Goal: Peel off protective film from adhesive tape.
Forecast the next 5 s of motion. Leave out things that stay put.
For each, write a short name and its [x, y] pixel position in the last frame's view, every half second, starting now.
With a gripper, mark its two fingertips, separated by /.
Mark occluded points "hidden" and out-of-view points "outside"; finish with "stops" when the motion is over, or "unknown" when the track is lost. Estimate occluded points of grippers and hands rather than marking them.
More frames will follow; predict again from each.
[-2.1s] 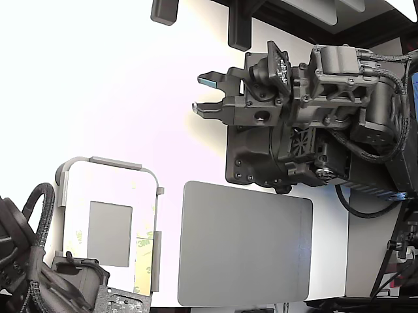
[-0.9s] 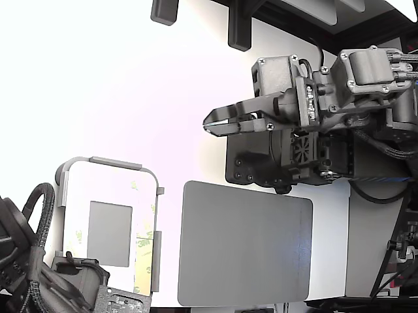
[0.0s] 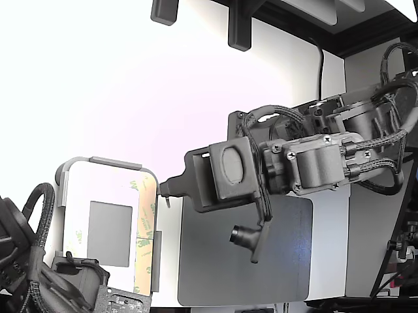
right gripper: [159, 188]/[164, 192] [140, 225]/[145, 226] [126, 253]/[131, 253] [122, 267]/[127, 266] [119, 271]/[123, 271] [118, 272]/[123, 271] [118, 272]/[122, 271] [118, 271]/[123, 271] [119, 272]/[123, 271] [119, 272]/[124, 272] [121, 275]/[126, 274]

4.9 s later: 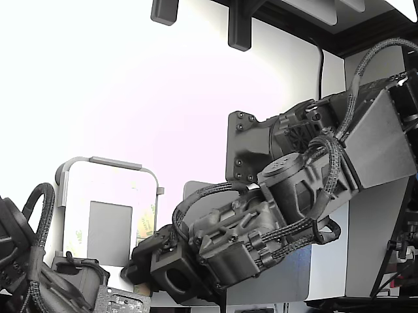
right gripper: [121, 274]/[125, 273] [122, 280]/[126, 279] [122, 286]/[127, 285] [123, 290]/[127, 289] [123, 291]/[128, 290] [124, 293]/[129, 291] [125, 293]/[129, 292] [124, 292]/[129, 291] [123, 288]/[128, 287] [126, 286]/[130, 285] [127, 284]/[132, 283]

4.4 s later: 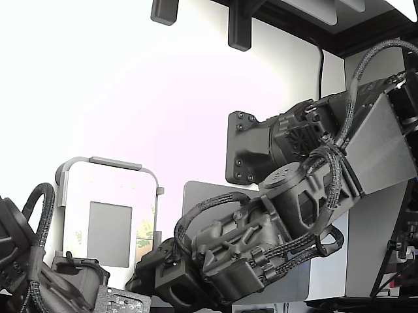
right gripper: [125, 286]/[130, 285] [127, 285]/[132, 284] [129, 283]/[133, 282] [129, 282]/[133, 281] [126, 281]/[131, 279] [122, 276]/[127, 274] [128, 259]/[133, 253] [154, 205]/[159, 199] [158, 113]/[161, 139] [183, 92]/[181, 119] [198, 80]/[193, 108]

